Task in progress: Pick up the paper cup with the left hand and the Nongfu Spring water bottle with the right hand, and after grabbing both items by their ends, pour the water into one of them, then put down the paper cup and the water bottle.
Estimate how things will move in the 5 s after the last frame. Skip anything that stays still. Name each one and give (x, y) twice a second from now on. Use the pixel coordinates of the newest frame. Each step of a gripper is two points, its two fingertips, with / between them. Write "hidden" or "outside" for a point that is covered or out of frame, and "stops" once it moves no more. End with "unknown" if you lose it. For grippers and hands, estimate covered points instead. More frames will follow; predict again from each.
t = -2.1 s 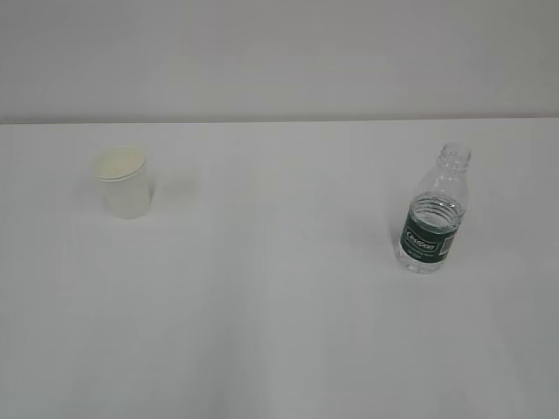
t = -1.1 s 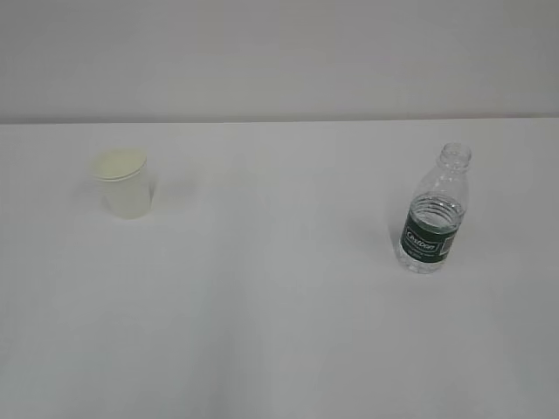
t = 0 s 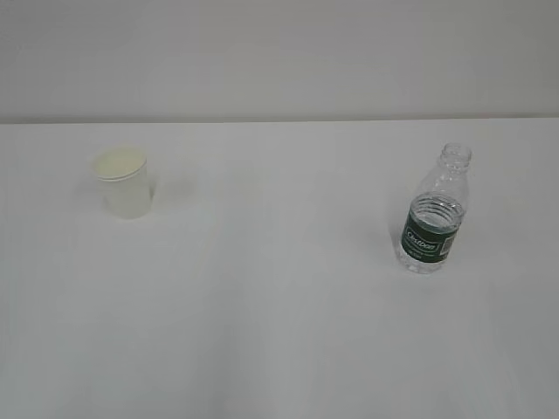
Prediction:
robot's left gripper: outside outside outside outside outside outside outside/(13, 108) outside outside outside/(42, 262) outside/(36, 280)
robot's right gripper: outside outside outside outside outside outside outside outside outside (538, 252)/outside (525, 259)/outside

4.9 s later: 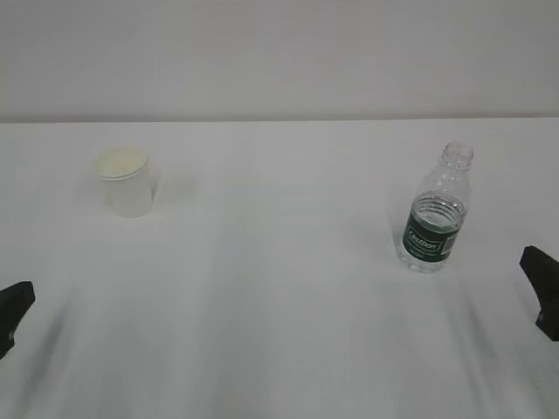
robot's left gripper: outside/(27, 285) (13, 289)/(61, 297) (33, 304)/(79, 313) (43, 282)/(88, 290) (45, 280)/(88, 287) (52, 261)/(93, 268) (52, 261)/(93, 268) stops
robot's right gripper: (527, 259)/outside (498, 269)/(547, 255) (488, 283)/(535, 268) (468, 314)/(520, 297) (464, 312)/(516, 294) (453, 307)/(502, 290) (444, 282)/(492, 266) (433, 272)/(479, 257) (422, 272)/(466, 257) (414, 265)/(456, 251) (409, 247)/(451, 233)

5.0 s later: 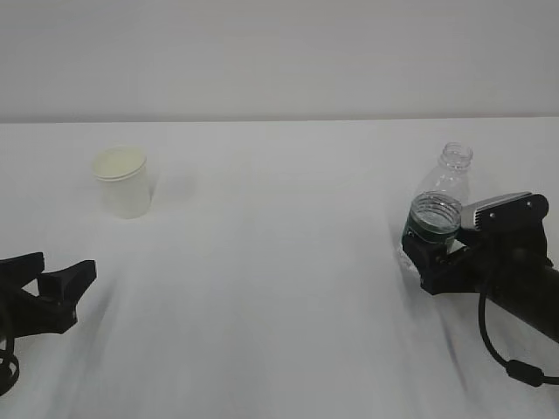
clear water bottle with green label: (435, 212) (435, 212) (437, 211) (437, 211) (437, 210) (437, 208) (434, 207) (435, 205) (440, 210) (452, 194) (459, 187)
robot's left gripper: (48, 261)/(89, 266) (47, 260)/(89, 266) (47, 260)/(89, 266) (47, 260)/(89, 266) (47, 260)/(89, 266) (47, 260)/(89, 267) (47, 260)/(89, 267) (46, 260)/(88, 266) (48, 267)/(89, 274) (48, 261)/(90, 268) (70, 244)/(110, 249)
robot's right gripper: (409, 247)/(451, 233) (407, 241)/(449, 227) (402, 252)/(442, 239) (397, 242)/(436, 229) (396, 238)/(435, 225) (396, 234)/(433, 222) (392, 237)/(424, 225) (390, 234)/(421, 221) (396, 239)/(428, 225) (407, 219)/(440, 206) (411, 214)/(444, 201)

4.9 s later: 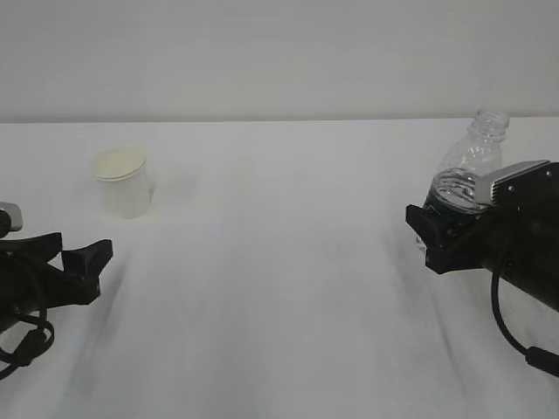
robot's left gripper: (67, 241)/(107, 246) (89, 239)/(127, 243) (101, 225)/(142, 229) (98, 208)/(138, 210) (103, 189)/(142, 191) (108, 202)/(146, 204) (112, 189)/(150, 191) (110, 200)/(147, 202) (115, 182)/(152, 185) (123, 180)/(158, 183) (126, 177)/(160, 180)

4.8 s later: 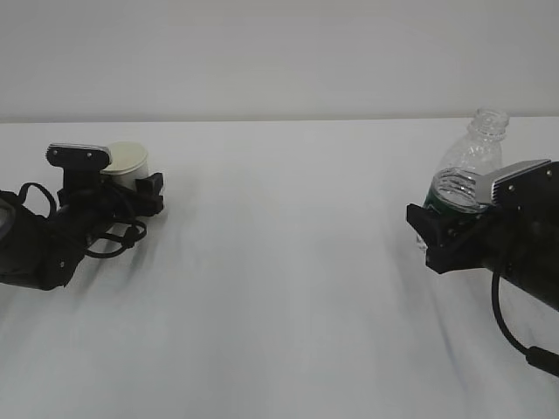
white paper cup: (128, 175) (128, 175) (117, 176) (124, 178) (137, 183) (170, 203) (212, 229) (246, 244) (282, 244) (286, 251) (287, 252)
clear water bottle with green label: (459, 187) (459, 187) (459, 187) (459, 187) (457, 188) (451, 191) (446, 192) (444, 187) (441, 185) (440, 176) (410, 170)
robot's left gripper: (125, 177)/(161, 179) (129, 177)/(157, 179) (119, 177)/(148, 180) (135, 183)/(162, 189) (158, 178)/(183, 189) (191, 203)/(210, 220) (243, 229)/(259, 254) (277, 250)/(293, 280) (310, 242)/(327, 275) (315, 250)/(332, 282) (317, 251)/(333, 283)
robot's right gripper: (411, 214)/(444, 201) (411, 214)/(444, 201) (411, 215)/(444, 201) (411, 214)/(444, 201) (410, 215)/(442, 201) (402, 220)/(434, 205) (398, 223)/(428, 207) (395, 219)/(426, 200) (393, 219)/(422, 197) (392, 212)/(420, 186) (373, 212)/(396, 179)

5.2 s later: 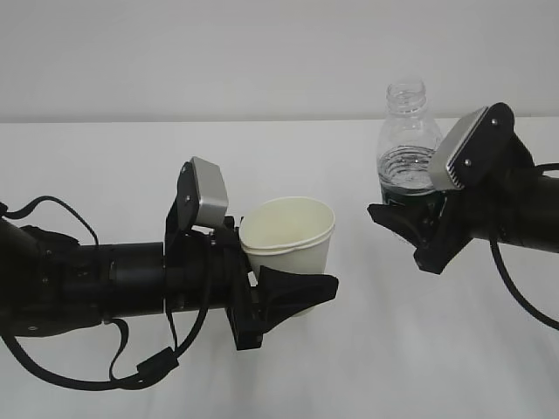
white paper cup: (287, 252) (287, 252) (293, 248) (291, 243) (291, 246) (293, 244) (296, 248) (305, 253) (309, 249) (318, 260) (317, 258)
clear water bottle with green label: (410, 169) (395, 165) (383, 163) (383, 167) (383, 163) (383, 162) (383, 165) (383, 167) stops
robot's left gripper: (317, 251)/(333, 283) (317, 251)/(333, 283) (320, 246)/(336, 279) (315, 241)/(332, 274) (315, 243)/(332, 276) (317, 240)/(335, 273) (323, 247)/(340, 281) (333, 251)/(350, 286) (334, 247)/(351, 282) (345, 257)/(361, 295) (344, 256)/(360, 293)
robot's right gripper: (374, 212)/(396, 179) (371, 208)/(389, 171) (364, 205)/(378, 165) (365, 208)/(377, 166) (364, 196)/(375, 153) (368, 198)/(375, 154) (369, 199)/(374, 154) (370, 199)/(373, 154) stops

